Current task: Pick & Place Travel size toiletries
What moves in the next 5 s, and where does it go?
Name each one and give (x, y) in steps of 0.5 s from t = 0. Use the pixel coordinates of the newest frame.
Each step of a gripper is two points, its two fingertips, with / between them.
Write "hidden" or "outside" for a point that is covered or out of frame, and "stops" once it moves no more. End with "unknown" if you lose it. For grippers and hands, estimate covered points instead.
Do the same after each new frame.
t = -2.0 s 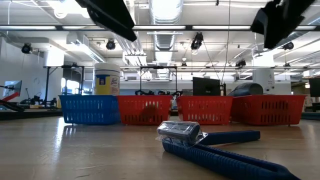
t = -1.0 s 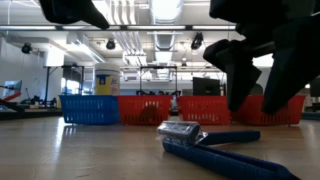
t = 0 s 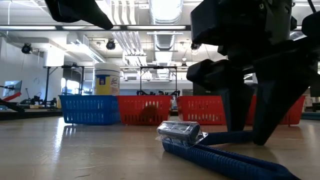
blue disposable razor: (214, 137) (212, 117) (179, 40) hidden hidden hidden hidden hidden hidden hidden (131, 1)
blue disposable razor: (230, 159) (237, 161) (251, 160) stops
robot's left gripper: (111, 24)/outside (111, 23)/outside outside outside outside outside outside outside outside outside outside
robot's right gripper: (262, 149)/(241, 145) (248, 132)/(246, 132) (180, 32)/(180, 34) outside outside outside outside outside outside outside outside

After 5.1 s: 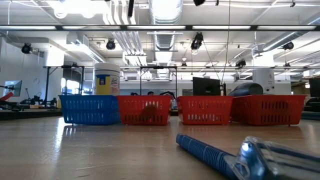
blue disposable razor: (131, 1) (130, 77) (128, 104) (128, 104) (128, 104) (128, 104) (128, 104) (128, 104) (128, 105) (127, 106) (130, 104)
robot's left gripper: outside (110, 53)/(111, 52) (110, 63)/(111, 61) (109, 53)/(109, 50) (108, 51)/(108, 51) (109, 55)/(110, 50) (120, 75)/(116, 73) (128, 87)/(124, 85) (132, 94)/(129, 90) (130, 96)/(127, 94) (124, 97)/(123, 96)
robot's right gripper: outside outside/(176, 6) outside/(182, 16) outside/(184, 18) (175, 1)/(184, 17) (174, 0)/(184, 19) (175, 7)/(188, 28) (197, 26)/(209, 39) (204, 34)/(214, 42) (208, 37)/(217, 45) (209, 39)/(217, 46)

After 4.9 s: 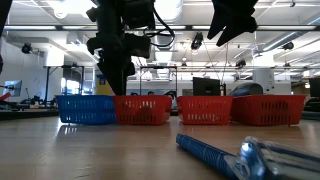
blue disposable razor: (127, 106) (131, 94) (101, 89) (93, 108) (92, 116) stops
blue disposable razor: (251, 160) (251, 160) (251, 160) (251, 160) (251, 160) (251, 160) (251, 160) (251, 160) (251, 160) (251, 160) (226, 156)
robot's left gripper: (123, 98)/(121, 97) (133, 86)/(132, 86) (96, 77)/(95, 76) (87, 96)/(85, 96) (101, 79)/(91, 75) (140, 61)/(114, 61) (155, 54)/(128, 54) (156, 58)/(118, 51) (233, 78)/(191, 85) (222, 135)/(177, 150) (176, 155)/(165, 158)
robot's right gripper: (209, 39)/(217, 46) (210, 39)/(217, 45) (209, 39)/(217, 46) (208, 39)/(217, 46) (208, 39)/(217, 46) (211, 29)/(220, 39) outside/(244, 9) outside/(286, 1) outside outside outside

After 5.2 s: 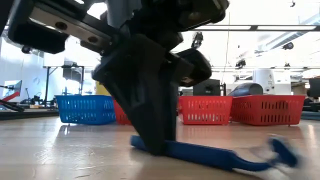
blue disposable razor: (216, 154) (152, 103) (95, 51) (96, 73) (96, 95) (94, 111) (94, 114) stops
robot's left gripper: (165, 149)/(159, 150) (124, 39)/(123, 37) (90, 50)/(91, 49) (81, 88)/(82, 87) (87, 94)/(88, 94) (86, 98)/(93, 94) (113, 32)/(117, 21) (123, 33)/(124, 25) (91, 37)/(91, 32) (77, 67)/(78, 62) (76, 71)/(77, 67)
robot's right gripper: outside outside outside outside outside outside outside outside outside/(223, 4) (250, 6)/(240, 30) (253, 36)/(245, 60)

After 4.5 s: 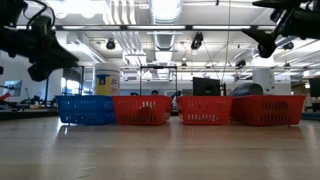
robot's right gripper: (250, 6)/(240, 30) (253, 36)/(245, 60) (250, 41)/(245, 64) (253, 30)/(245, 55) (253, 31)/(245, 55) (262, 32)/(248, 43) (260, 37)/(249, 46) (259, 38)/(249, 47) (261, 37)/(248, 48) (262, 36)/(247, 49) (263, 35)/(246, 49)

